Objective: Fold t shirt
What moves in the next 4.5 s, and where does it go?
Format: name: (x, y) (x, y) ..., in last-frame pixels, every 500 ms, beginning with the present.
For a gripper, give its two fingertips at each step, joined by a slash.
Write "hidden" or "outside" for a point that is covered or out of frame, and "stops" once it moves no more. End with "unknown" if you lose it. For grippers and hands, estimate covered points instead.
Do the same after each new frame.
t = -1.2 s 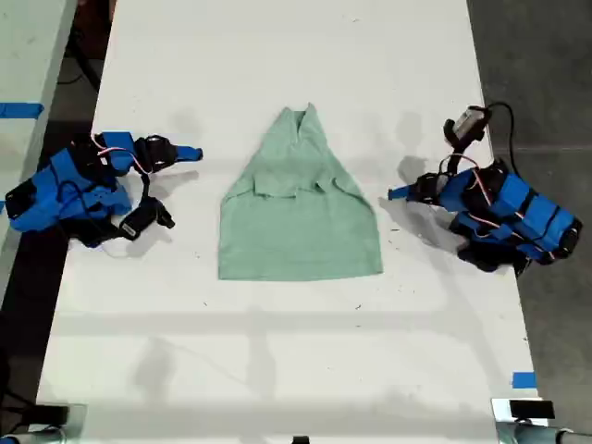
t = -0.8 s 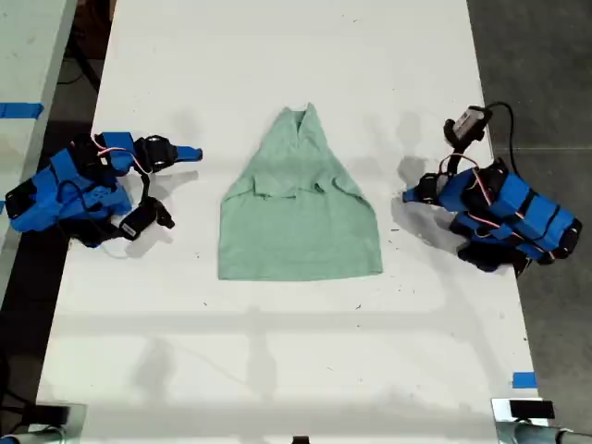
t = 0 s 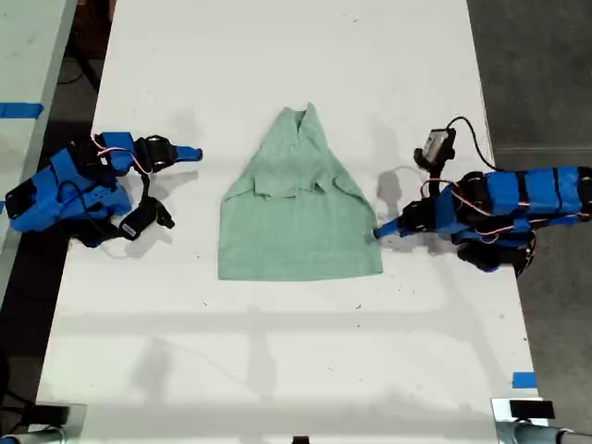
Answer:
robot's right gripper: (403, 232)/(389, 230) (377, 241)/(360, 240) (390, 229)/(389, 229) (377, 211)/(377, 211) (319, 236)/(318, 237) (329, 223)/(306, 230) (408, 204)/(407, 204) (406, 199)/(392, 197) (407, 198)/(406, 198) (407, 198)/(383, 194)

